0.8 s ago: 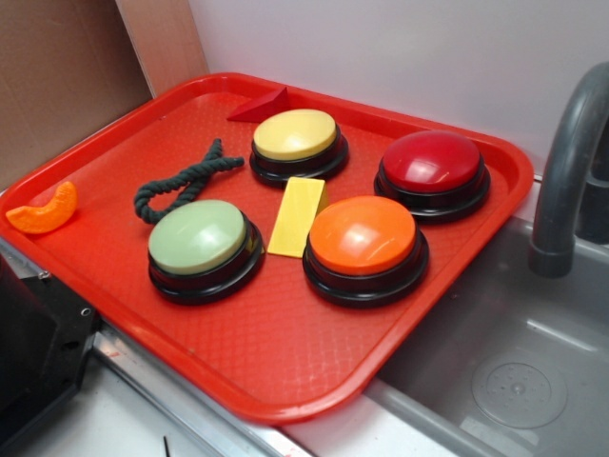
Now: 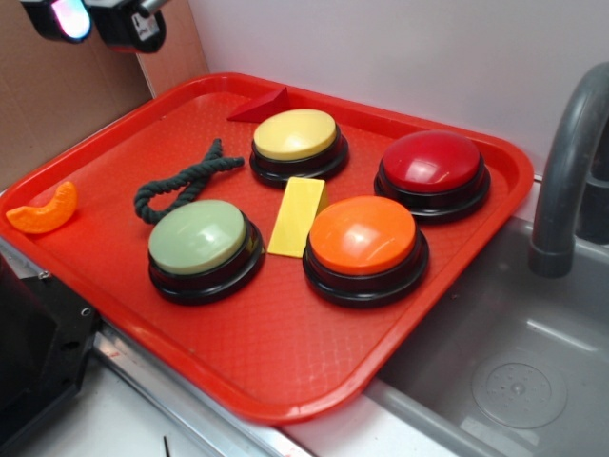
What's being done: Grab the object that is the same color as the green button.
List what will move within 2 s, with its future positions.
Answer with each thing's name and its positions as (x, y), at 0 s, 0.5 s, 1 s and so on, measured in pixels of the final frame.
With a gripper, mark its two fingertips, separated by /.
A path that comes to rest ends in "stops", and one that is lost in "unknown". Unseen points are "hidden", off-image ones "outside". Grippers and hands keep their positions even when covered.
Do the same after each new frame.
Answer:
robot's right gripper: (91, 38)/(147, 46) (126, 91)/(187, 92) (121, 153)/(179, 150) (148, 200)/(206, 201) (165, 213)/(202, 214)

